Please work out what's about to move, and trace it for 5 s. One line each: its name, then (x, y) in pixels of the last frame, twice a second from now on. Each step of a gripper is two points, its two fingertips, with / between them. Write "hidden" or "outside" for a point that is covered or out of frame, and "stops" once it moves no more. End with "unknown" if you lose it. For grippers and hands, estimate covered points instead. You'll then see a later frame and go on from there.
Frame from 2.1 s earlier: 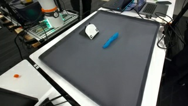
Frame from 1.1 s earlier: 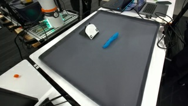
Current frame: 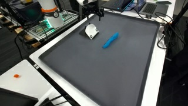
white dough scraper: (92, 31) (92, 31) (92, 31) (92, 31) (92, 31) (94, 31) (97, 29) (103, 20) (109, 15) (115, 19) (117, 22)
gripper: (89, 19)/(99, 20) (86, 21)/(96, 23) (86, 24)/(96, 26) (87, 26)/(97, 28) (90, 28)/(96, 29) (95, 29)/(96, 29) (98, 27)/(99, 27) (103, 19)/(104, 19) (108, 12)/(109, 12) (113, 17)/(113, 17) (115, 22)/(116, 21)

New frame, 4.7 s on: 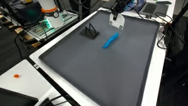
white dough scraper: (117, 21) (118, 22) (118, 24) (118, 26) (118, 28) (118, 30) (119, 31) (119, 32) (118, 32) (118, 33) (116, 32)
gripper: (114, 20)/(115, 20) (115, 22)/(116, 21) (114, 24)/(114, 24) (115, 26)/(115, 26) (116, 27)/(116, 27) (117, 29)/(117, 29) (117, 30)/(117, 30) (117, 32)/(117, 31) (117, 32)/(117, 32) (116, 32)/(116, 32) (114, 31)/(114, 31)

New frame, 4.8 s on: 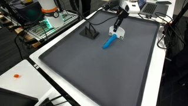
white dough scraper: (117, 33) (114, 32) (113, 30) (114, 27) (114, 26) (115, 27) (116, 30) (115, 32) (115, 33) (114, 35) (113, 35)
gripper: (115, 32)/(115, 32) (113, 31)/(113, 31) (110, 29)/(110, 29) (110, 26)/(111, 26) (112, 24)/(112, 23) (113, 26)/(113, 25) (113, 29)/(114, 29) (113, 32)/(113, 31) (112, 33)/(113, 33) (112, 34)/(112, 34) (112, 34)/(112, 34)

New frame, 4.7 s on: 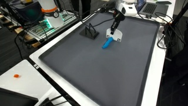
white dough scraper: (114, 35) (113, 34) (111, 34) (110, 33) (109, 31) (110, 29) (111, 30) (112, 32) (112, 34) (113, 36) (113, 37)
gripper: (112, 34)/(112, 34) (111, 34)/(111, 34) (109, 33)/(109, 33) (107, 33)/(108, 32) (107, 31)/(107, 31) (107, 28)/(108, 28) (108, 29)/(108, 28) (109, 31)/(109, 31) (110, 33)/(110, 33) (110, 35)/(111, 35) (110, 36)/(111, 36)

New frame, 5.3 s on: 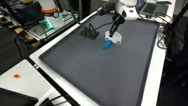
white dough scraper: (113, 38) (112, 37) (110, 37) (109, 37) (108, 36) (108, 35) (109, 34) (110, 33) (111, 35) (112, 37) (112, 38)
gripper: (110, 37)/(111, 37) (110, 37)/(110, 36) (108, 36)/(108, 36) (106, 35)/(106, 35) (105, 35)/(105, 35) (105, 34)/(105, 34) (106, 33)/(107, 33) (107, 32)/(108, 32) (108, 32)/(109, 32) (108, 35)/(109, 35) (109, 37)/(109, 37)

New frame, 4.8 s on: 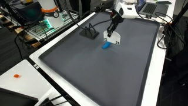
white dough scraper: (112, 38) (111, 39) (110, 40) (108, 40) (106, 39) (106, 36) (106, 30) (104, 26) (101, 25) (99, 27) (96, 29)
gripper: (109, 37)/(109, 37) (109, 38)/(109, 38) (108, 39)/(108, 39) (104, 39)/(105, 38) (103, 38)/(103, 38) (102, 36)/(102, 35) (104, 27)/(104, 27) (102, 22)/(102, 22) (99, 22)/(100, 21) (99, 24)/(99, 24) (97, 25)/(98, 26)

